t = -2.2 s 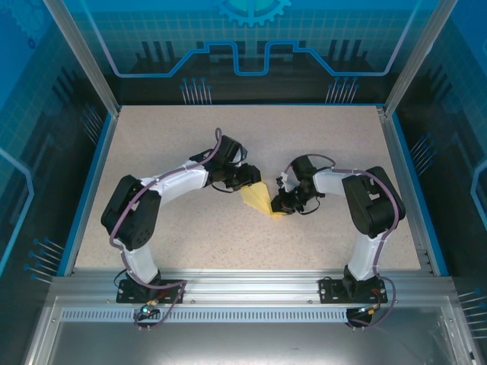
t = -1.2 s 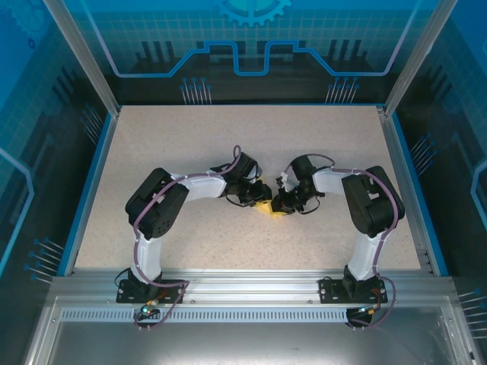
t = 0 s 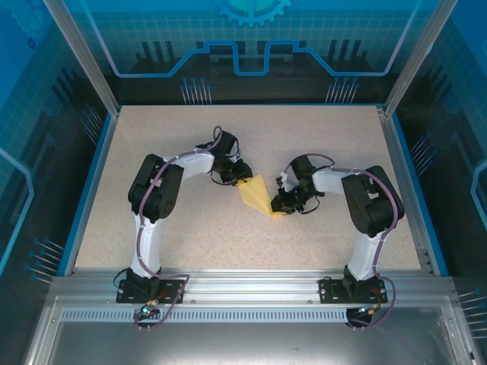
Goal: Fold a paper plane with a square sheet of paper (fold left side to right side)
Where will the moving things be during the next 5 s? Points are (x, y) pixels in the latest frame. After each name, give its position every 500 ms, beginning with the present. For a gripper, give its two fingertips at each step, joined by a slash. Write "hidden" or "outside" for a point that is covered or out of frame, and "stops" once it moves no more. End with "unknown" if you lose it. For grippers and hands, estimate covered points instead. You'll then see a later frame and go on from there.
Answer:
robot's left gripper: (245, 181)/(250, 179) (229, 169)/(235, 166) (258, 189)/(264, 187) (255, 190)/(261, 188) (255, 190)/(261, 188) (255, 190)/(261, 188) (255, 191)/(261, 189) (255, 190)/(263, 187) (243, 182)/(255, 176) (251, 191)/(259, 186) (260, 186)/(261, 185)
robot's right gripper: (272, 213)/(273, 213) (272, 213)/(273, 213) (272, 213)/(273, 213) (273, 213)/(274, 213) (268, 203)/(269, 204) (260, 203)/(261, 203) (267, 210)/(268, 210) (282, 220)/(284, 221) (284, 209)/(298, 210) (283, 210)/(296, 212) (285, 206)/(299, 209)

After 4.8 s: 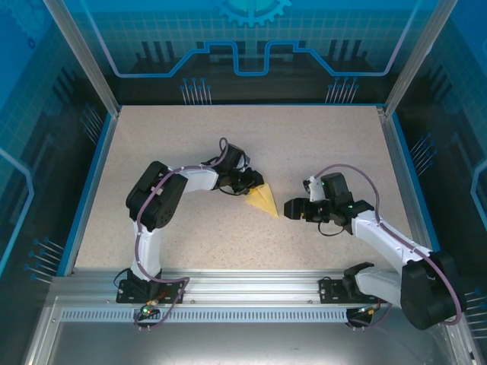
yellow folded paper: (259, 194) (260, 176) (261, 158) (263, 156) (266, 159) (265, 165) (263, 175) (261, 184) (262, 187) (263, 189) (265, 190)
robot's left gripper: (258, 188)/(263, 185) (261, 167)/(262, 166) (260, 146)/(261, 146) (262, 152)/(263, 152) (260, 153)/(265, 153) (203, 157)/(222, 150) (177, 170)/(198, 158) (175, 172)/(197, 159) (220, 180)/(239, 171) (249, 189)/(260, 183) (263, 185)/(263, 185)
robot's right gripper: (284, 210)/(297, 212) (290, 192)/(303, 198) (285, 177)/(290, 176) (271, 179)/(274, 175) (273, 177)/(274, 177) (279, 186)/(279, 185) (274, 192)/(275, 190) (264, 217)/(275, 199) (276, 200)/(293, 196) (284, 198)/(297, 202) (294, 187)/(303, 192)

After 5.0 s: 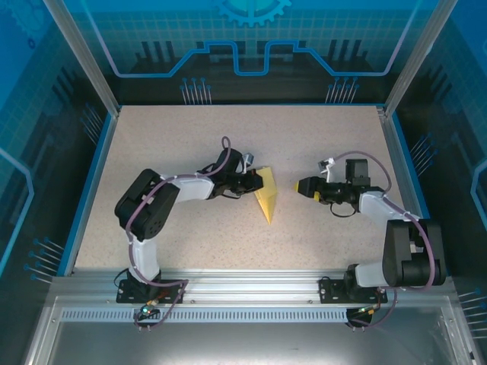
yellow folded paper: (265, 190) (271, 192) (272, 197) stops
robot's left gripper: (263, 185)/(263, 185) (268, 187)/(268, 187) (269, 190)/(270, 190) (248, 174)/(261, 178) (264, 212)/(279, 222) (269, 210)/(284, 220) (262, 211)/(276, 220) (261, 213)/(273, 222) (262, 215)/(271, 221) (263, 215)/(269, 220) (260, 215)/(265, 218)
robot's right gripper: (294, 187)/(303, 192) (284, 188)/(288, 190) (281, 189)/(282, 189) (282, 187)/(282, 187) (282, 191)/(282, 191) (283, 193)/(283, 193) (283, 194)/(283, 194) (283, 195)/(283, 195) (282, 196)/(283, 196) (282, 195)/(284, 196) (291, 186)/(296, 190)

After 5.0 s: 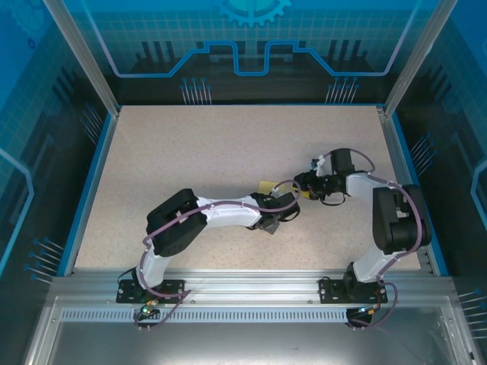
yellow folded paper: (269, 198) (254, 195) stops
robot's left gripper: (261, 215)/(265, 218) (250, 211)/(254, 211) (251, 212)/(253, 212) (258, 209)/(259, 209) stops
robot's right gripper: (291, 186)/(295, 191) (293, 193)/(300, 198) (278, 197)/(286, 201) (262, 193)/(271, 197) (259, 192)/(269, 195) (258, 192)/(267, 195) (262, 188)/(271, 191) (267, 194)/(276, 197) (262, 191)/(272, 194) (252, 181)/(265, 187) (248, 181)/(264, 188)

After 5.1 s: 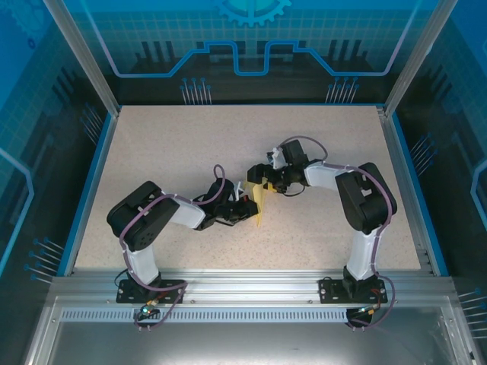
robot's left gripper: (259, 211)/(259, 211) (256, 212)/(256, 212) (255, 211)/(255, 211) (251, 209)/(252, 209) (252, 210)/(252, 210) (254, 208)/(254, 208) (255, 208)/(255, 208) (255, 209)/(256, 208) (253, 208)/(257, 206) (239, 193)/(244, 190) (245, 189)/(250, 186)
robot's right gripper: (247, 180)/(264, 187) (246, 180)/(264, 188) (246, 181)/(264, 188) (246, 181)/(264, 188) (250, 181)/(264, 188) (264, 180)/(272, 184) (256, 190)/(264, 194) stops

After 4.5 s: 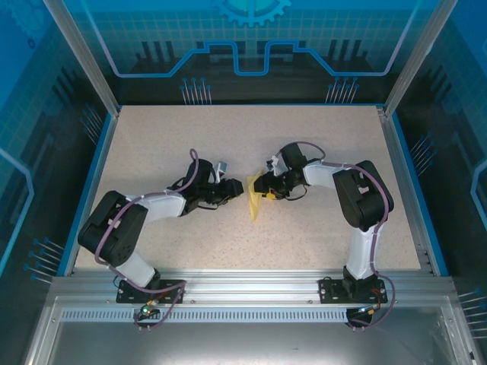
robot's left gripper: (239, 194)/(245, 190) (245, 189)/(250, 186) (249, 189)/(250, 189) (250, 190)/(250, 190) (249, 190)/(249, 190) (249, 190)/(249, 190) (249, 190)/(249, 190) (249, 190)/(249, 190) (249, 190)/(249, 190) (239, 189)/(244, 186) (256, 203)/(262, 201)
robot's right gripper: (254, 192)/(262, 196) (254, 192)/(262, 196) (254, 192)/(262, 196) (253, 193)/(262, 196) (255, 193)/(262, 196) (256, 183)/(259, 184) (252, 184)/(256, 185) (254, 185)/(258, 187) stops

